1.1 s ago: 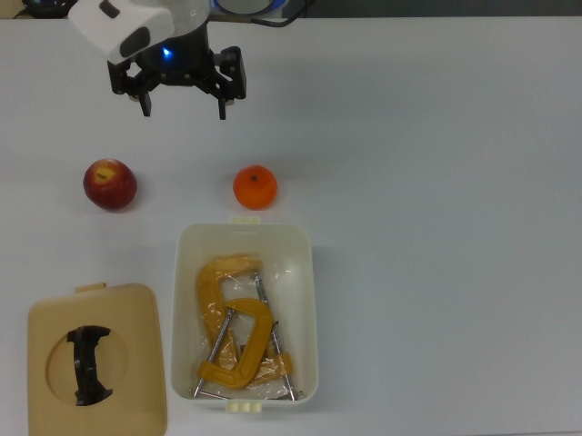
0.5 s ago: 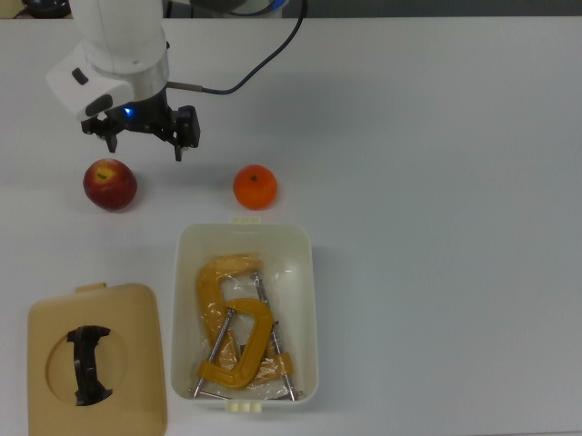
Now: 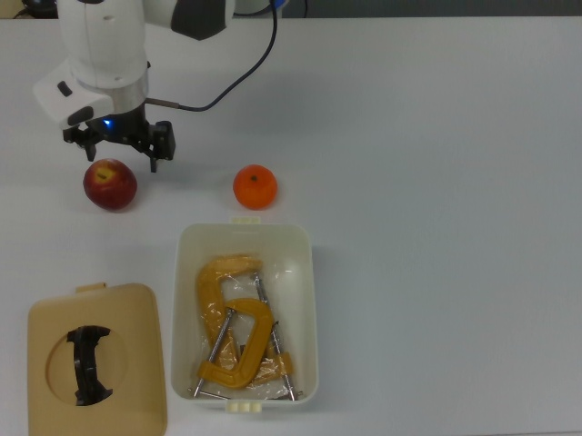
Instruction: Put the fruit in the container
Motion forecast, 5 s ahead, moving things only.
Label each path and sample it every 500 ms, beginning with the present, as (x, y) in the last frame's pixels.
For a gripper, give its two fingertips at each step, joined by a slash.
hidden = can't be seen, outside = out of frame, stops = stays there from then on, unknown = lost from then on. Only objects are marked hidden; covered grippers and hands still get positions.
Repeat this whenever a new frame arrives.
red apple: (110, 184) (110, 184) (108, 184) (97, 179) (129, 185) (186, 227) (227, 279) stops
gripper: (97, 159)/(154, 169) (81, 162)/(138, 173) (85, 177)/(138, 188) (75, 178)/(126, 189) (89, 165)/(145, 181) (174, 214)/(228, 234) (198, 233)/(257, 256) (219, 179)/(280, 192) (232, 180)/(284, 187) (230, 183)/(277, 188) (234, 185)/(278, 191)

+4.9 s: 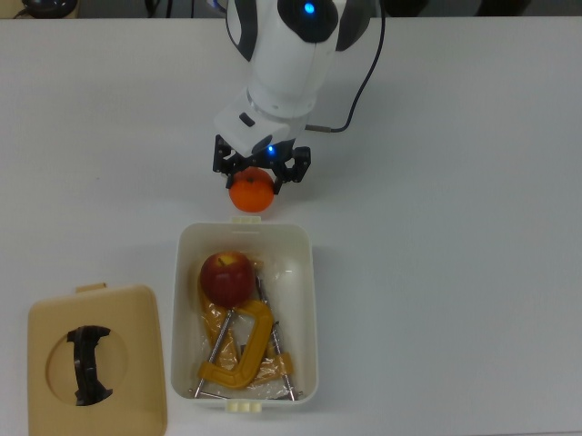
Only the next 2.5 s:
orange: (251, 190) (246, 191) (244, 232) (270, 270) (284, 283) (284, 283)
gripper: (234, 186)/(276, 191) (223, 184)/(273, 193) (212, 224)/(261, 239) (207, 221)/(267, 240) (205, 194)/(267, 205) (192, 153)/(254, 156)

